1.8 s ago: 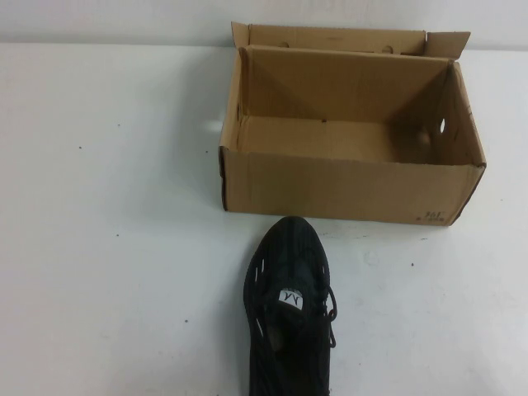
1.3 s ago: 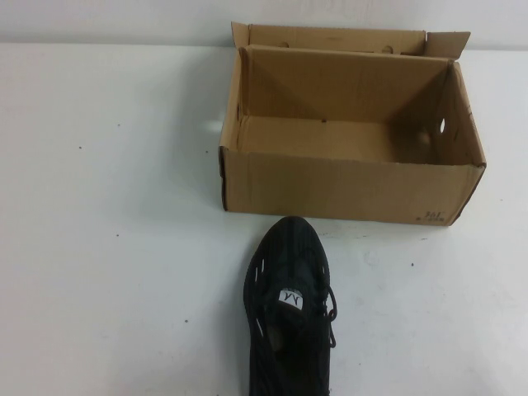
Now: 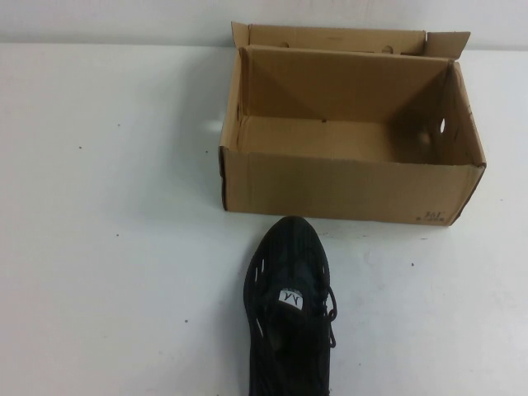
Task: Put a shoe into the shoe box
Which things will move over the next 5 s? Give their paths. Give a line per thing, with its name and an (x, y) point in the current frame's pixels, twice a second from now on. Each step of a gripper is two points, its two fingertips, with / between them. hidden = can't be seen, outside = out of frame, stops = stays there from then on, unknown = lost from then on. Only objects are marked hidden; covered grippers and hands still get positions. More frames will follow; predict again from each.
black sneaker: (289, 314) (289, 314) (289, 314) (289, 314) (288, 314) (274, 312) (211, 277) (145, 233) (136, 245) (172, 267) (197, 275)
robot's left gripper: outside outside outside outside (3, 297)/(3, 297) (4, 291)/(4, 291) (52, 266)/(76, 289) (72, 214)/(124, 276) (97, 214)/(103, 220) (131, 256)/(134, 262) (164, 224)/(165, 231)
robot's right gripper: outside outside (455, 251)/(456, 251) (301, 303)/(313, 267) (282, 320)/(294, 286) (280, 287)/(282, 282) (220, 235)/(223, 231) (151, 140)/(156, 137) (130, 172)/(134, 169) (121, 158)/(146, 109) (216, 179)/(224, 113)

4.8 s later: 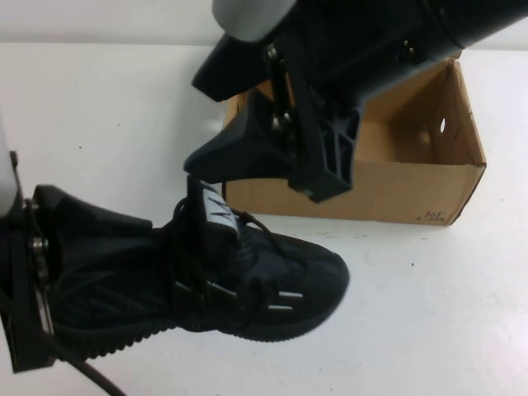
black sneaker: (194, 279) (202, 270) (203, 260) (208, 251) (238, 220) (309, 143) (349, 96) (349, 115) (344, 132) stops
robot's left gripper: (152, 236)/(155, 242) (164, 217)/(165, 224) (165, 215)/(167, 221) (173, 195)/(175, 201) (171, 181)/(180, 207) (125, 100)/(171, 120) (143, 106)/(144, 106) (149, 119)/(149, 119) (150, 134)/(150, 134) (119, 186)/(119, 186) outside
robot's right gripper: (196, 169)/(204, 102) (221, 196)/(231, 129) (238, 233)/(248, 167) (230, 257)/(241, 191) (236, 225)/(237, 221) (314, 165)/(315, 162) (359, 62)/(360, 60) (349, 101)/(349, 99) (343, 90)/(354, 70) (391, 3)/(391, 3) outside

